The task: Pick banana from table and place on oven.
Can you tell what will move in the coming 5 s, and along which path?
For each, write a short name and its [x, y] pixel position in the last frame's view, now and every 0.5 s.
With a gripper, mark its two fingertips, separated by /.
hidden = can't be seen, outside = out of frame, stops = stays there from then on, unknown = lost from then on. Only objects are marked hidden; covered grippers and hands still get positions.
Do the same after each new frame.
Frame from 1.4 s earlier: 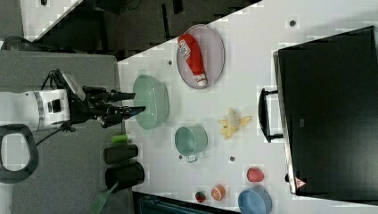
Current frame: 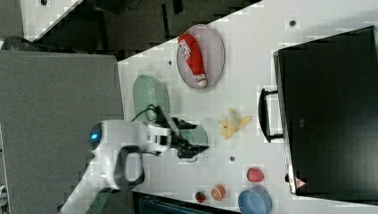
yellow plush peeled banana: [233, 123] [233, 123] [233, 124] [230, 124] [204, 123] [175, 118] [170, 115] [242, 119] [314, 124] [319, 122] [319, 120]
black robot gripper: [197, 126]/[209, 147] [207, 126]/[218, 142] [216, 126]/[227, 137] [222, 125]/[232, 132] [199, 122]/[210, 129] [168, 117]/[182, 124] [161, 115]/[178, 122] [231, 121]/[248, 129] [302, 127]/[319, 136] [289, 131]/[310, 141] [230, 112]/[251, 126]

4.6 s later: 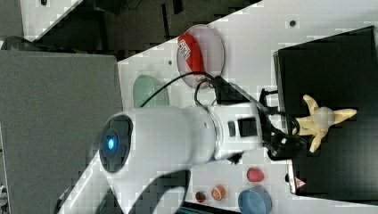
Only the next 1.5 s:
black robot gripper: [286, 132]/[308, 142] [209, 104]/[229, 119] [147, 94]/[166, 113] [110, 111]/[128, 132]

